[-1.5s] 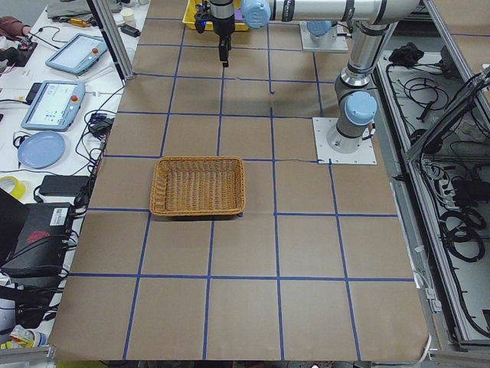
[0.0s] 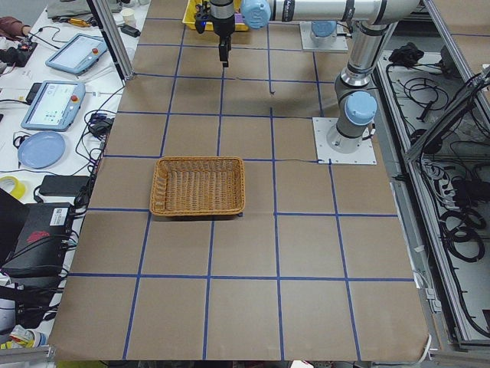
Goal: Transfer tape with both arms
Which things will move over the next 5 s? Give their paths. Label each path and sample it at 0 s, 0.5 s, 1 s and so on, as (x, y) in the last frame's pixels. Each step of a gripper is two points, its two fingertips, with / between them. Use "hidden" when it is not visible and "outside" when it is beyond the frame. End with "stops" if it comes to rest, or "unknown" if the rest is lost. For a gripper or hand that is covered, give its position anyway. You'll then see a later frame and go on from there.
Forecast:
yellow tape roll: hidden hidden hidden (216, 67) (215, 70) (214, 74) (209, 75) stops
left gripper: outside outside outside (216, 64)/(216, 60) (214, 67)/(214, 63) (213, 70)/(213, 66) (208, 71)/(209, 65) outside outside outside outside
right gripper: (225, 67)/(224, 62) (225, 68)/(224, 63) (225, 69)/(223, 63) (225, 69)/(223, 64) (226, 70)/(224, 65) (227, 71)/(225, 66) (227, 71)/(225, 66) (222, 70)/(221, 64) (214, 67)/(214, 62) (205, 64)/(206, 59) (201, 68)/(202, 62)

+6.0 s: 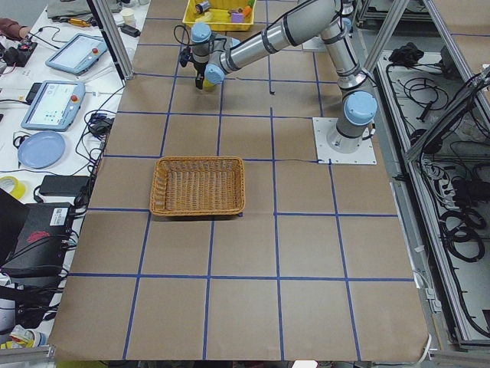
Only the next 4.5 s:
yellow tape roll: (207, 75) (206, 77) (201, 85) (188, 106) (189, 128) (198, 151) (207, 174) (211, 184) stops
right gripper: (198, 90)/(201, 81) (199, 88)/(201, 83) (196, 95)/(196, 91) (183, 117)/(184, 113) (184, 141)/(185, 136) (193, 166)/(194, 160) (202, 191)/(204, 183) (207, 178)/(209, 171) (211, 138)/(211, 132) (214, 99)/(214, 93)

